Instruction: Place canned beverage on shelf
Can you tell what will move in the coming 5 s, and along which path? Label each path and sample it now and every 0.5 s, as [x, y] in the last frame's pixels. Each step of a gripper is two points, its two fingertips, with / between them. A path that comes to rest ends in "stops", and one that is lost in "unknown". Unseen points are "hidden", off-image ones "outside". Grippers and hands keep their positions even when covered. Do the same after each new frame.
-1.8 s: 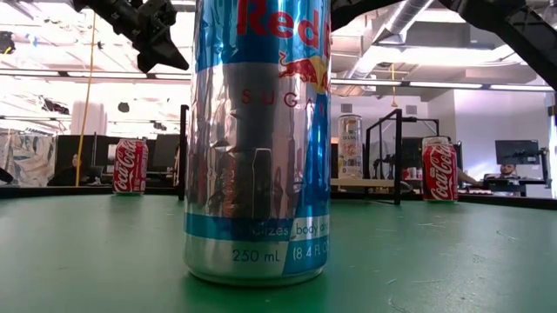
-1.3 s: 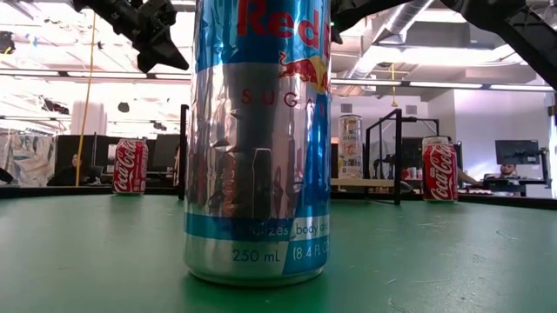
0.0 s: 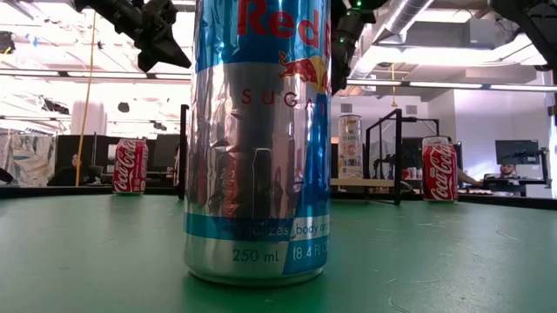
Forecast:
robot's left gripper: [190, 64]/[190, 64] [190, 65]/[190, 65] [190, 65]/[190, 65] [190, 66]/[190, 66] [190, 66]/[190, 66] [190, 66]/[190, 66] [194, 32]/[194, 32] outside [251, 9]/[251, 6] [249, 65]/[241, 38] [258, 106]/[255, 83]
robot's right gripper: [319, 106]/[319, 106] [314, 120]/[314, 120] [315, 121]/[315, 121] [315, 122]/[315, 122] [317, 123]/[317, 123] [315, 114]/[315, 114] [321, 29]/[321, 29] outside outside [410, 1]/[409, 2] [402, 34]/[402, 35]

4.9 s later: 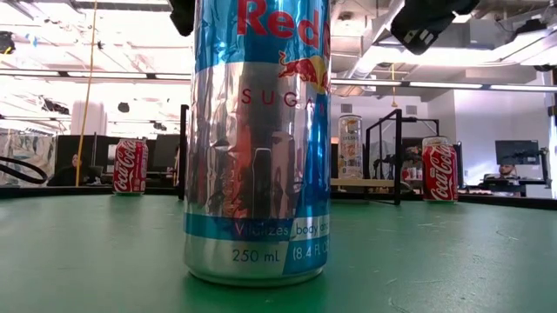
robot's left gripper: [259, 98]/[256, 73] [258, 139]/[256, 126] [244, 128]/[237, 117] [265, 110]/[263, 106] [271, 122]/[274, 119] [282, 132]/[287, 129] [280, 134]/[284, 131] [278, 135]/[282, 132] [275, 138]/[279, 134] [274, 143]/[278, 140] [274, 143]/[278, 140]
robot's right gripper: [400, 32]/[400, 33] [401, 36]/[401, 37] [403, 36]/[402, 37] [371, 53]/[370, 54] [336, 64]/[336, 65] stops

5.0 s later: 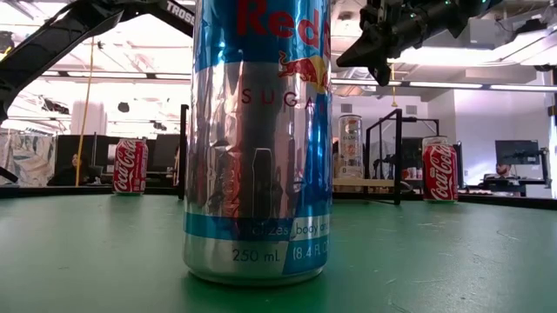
robot's left gripper: [274, 143]/[278, 140] [275, 143]/[280, 140] [281, 124]/[287, 120] [282, 76]/[288, 64] [218, 32]/[221, 13] [147, 87]/[164, 82] [133, 133]/[155, 135] [129, 146]/[147, 149] [126, 146]/[138, 147] [143, 113]/[153, 115] [204, 66]/[214, 64]
robot's right gripper: [338, 64]/[338, 64] [338, 65]/[339, 66] [339, 66]/[339, 66] [351, 64]/[351, 65] [379, 81]/[379, 82] [372, 75]/[372, 76] stops

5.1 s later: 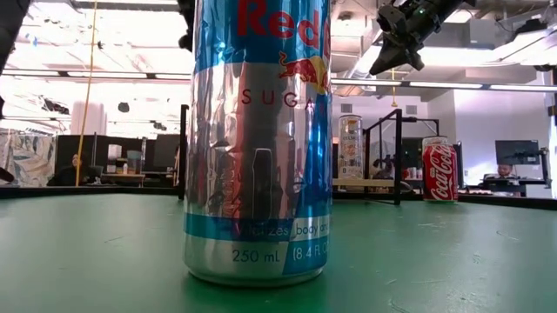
robot's left gripper: [212, 69]/[221, 66] [222, 101]/[229, 98] [226, 124]/[231, 122] [222, 129]/[226, 129] [221, 130]/[225, 129] [223, 129]/[228, 129] [232, 111]/[238, 109] [226, 121]/[224, 120] [232, 123]/[228, 120] stops

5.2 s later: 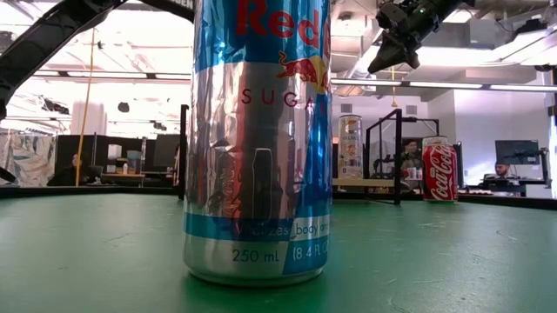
robot's left gripper: [231, 123]/[227, 120] [231, 124]/[228, 119] [223, 136]/[220, 132] [226, 136]/[226, 133] [221, 136]/[227, 133] [224, 136]/[228, 132] [223, 137]/[227, 133] [225, 133]/[228, 128] [230, 128]/[233, 124] [229, 101]/[235, 95] [178, 101]/[187, 97]

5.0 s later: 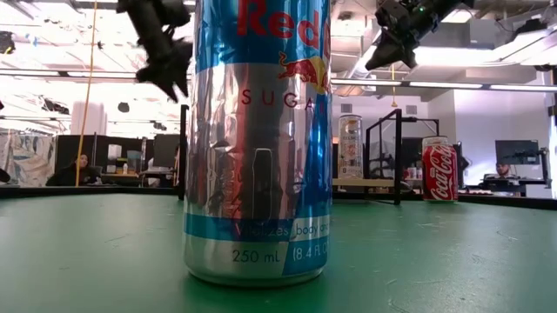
robot's left gripper: [178, 101]/[187, 97] [177, 143]/[177, 143] [198, 151]/[198, 151] [200, 159]/[200, 159] [203, 157]/[203, 157] [205, 152]/[205, 152] [201, 137]/[201, 137] [200, 130]/[200, 130] stops
robot's right gripper: [365, 68]/[365, 68] [364, 66]/[364, 67] [365, 67]/[366, 68] [366, 68]/[366, 68] [366, 68]/[366, 69] [362, 65]/[363, 65] [318, 57]/[318, 57] [245, 80]/[246, 81] [210, 102]/[211, 103] [213, 116]/[213, 116] [218, 118]/[219, 118]

